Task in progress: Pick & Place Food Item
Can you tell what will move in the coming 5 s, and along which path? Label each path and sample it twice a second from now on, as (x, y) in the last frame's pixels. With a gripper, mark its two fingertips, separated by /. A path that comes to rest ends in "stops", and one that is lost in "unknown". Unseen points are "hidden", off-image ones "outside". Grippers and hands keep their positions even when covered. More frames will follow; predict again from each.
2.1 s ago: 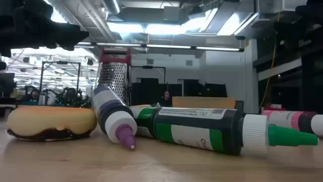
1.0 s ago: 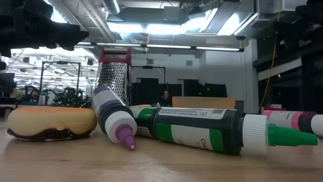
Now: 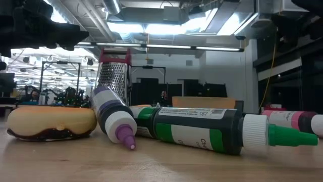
plain toy donut: hidden hidden hidden hidden hidden hidden hidden hidden hidden (147, 94) (179, 20)
robot's left gripper: (89, 35)/(80, 29) (87, 22)/(78, 17) (91, 31)/(86, 22) (92, 60)/(95, 55) (94, 70)/(94, 64) (114, 71)/(112, 70) (129, 102)/(123, 108) (128, 111)/(120, 116) (126, 112)/(120, 116) (146, 89)/(145, 89) (173, 12)/(172, 12)
robot's right gripper: outside/(273, 11) (277, 1)/(264, 17) (265, 3)/(256, 19) outside/(232, 11) outside outside/(218, 2) outside/(218, 1) outside/(218, 1) outside/(218, 1) outside outside/(216, 6)

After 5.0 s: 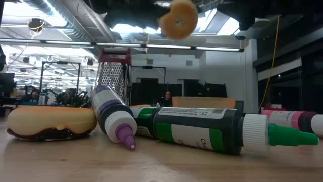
plain toy donut: (179, 20) (177, 3) (182, 0) (183, 0) (188, 1) (212, 3) hidden hidden hidden hidden hidden
robot's left gripper: (173, 12)/(172, 12) outside outside outside outside (161, 5)/outside (162, 12)/(156, 7) (163, 9)/(157, 4) stops
robot's right gripper: outside/(216, 6) outside outside outside outside outside outside outside outside outside outside

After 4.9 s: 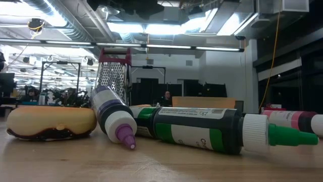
blue-frosted toy donut: (134, 113) (134, 113) (134, 113) (134, 113) (138, 109) (161, 90) (193, 47) (200, 32) (204, 27) (207, 30) (235, 34)
purple food coloring bottle: (113, 114) (113, 114) (113, 114) (113, 114) (113, 114) (114, 116) (119, 121) stops
robot's left gripper: (163, 9)/(157, 3) (163, 23)/(160, 20) (154, 74)/(149, 73) (143, 98)/(135, 94) (137, 121)/(130, 120) (159, 85)/(158, 85) (190, 41)/(190, 41) (194, 29)/(194, 29) (197, 22)/(198, 22) (194, 21)/(195, 23) (177, 9)/(177, 13)
robot's right gripper: outside outside outside (312, 17)/(298, 39) (307, 18)/(294, 39) (259, 19)/(254, 31) (212, 10)/(220, 20) (210, 13)/(218, 22) (210, 17)/(215, 23) (212, 21)/(213, 21) (235, 26)/(235, 26)

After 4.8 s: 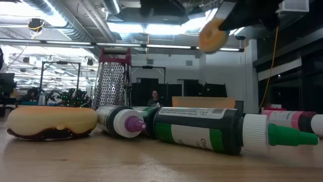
blue-frosted toy donut: (214, 36) (266, 31) hidden hidden hidden hidden hidden hidden hidden hidden hidden
chocolate-frosted toy donut: (52, 123) (52, 123) (52, 123) (52, 123) (52, 123) (52, 123) (52, 123) (52, 123) (52, 123) (61, 115) (85, 95)
purple food coloring bottle: (119, 121) (119, 121) (119, 121) (119, 121) (119, 121) (119, 121) (119, 121) (119, 121) (119, 121) (122, 122) (129, 122)
robot's left gripper: (183, 9)/(184, 14) (177, 18)/(176, 21) (179, 16)/(178, 17) (181, 13)/(179, 14) (181, 12)/(180, 12) (179, 18)/(177, 17) (171, 31)/(169, 31) (136, 61)/(131, 60) (93, 88)/(82, 83) (81, 107)/(71, 98) (73, 131)/(64, 129)
robot's right gripper: (222, 28)/(222, 28) (280, 15)/(280, 15) outside outside outside outside outside outside outside outside outside

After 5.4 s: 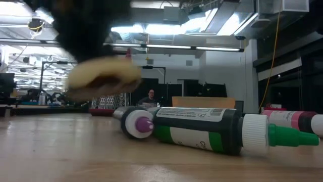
chocolate-frosted toy donut: (103, 79) (186, 0) (210, 0) (219, 0) (213, 0) (209, 0) hidden hidden hidden hidden hidden
purple food coloring bottle: (134, 122) (126, 122) stops
robot's left gripper: (115, 87)/(114, 86) outside outside outside outside outside outside outside outside outside outside

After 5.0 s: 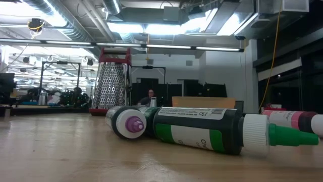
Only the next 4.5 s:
robot's left gripper: outside outside outside outside outside outside outside outside (188, 51)/(193, 47) (160, 88)/(167, 87)
robot's right gripper: outside outside outside outside outside outside outside outside (256, 2)/(259, 20) outside/(243, 13)

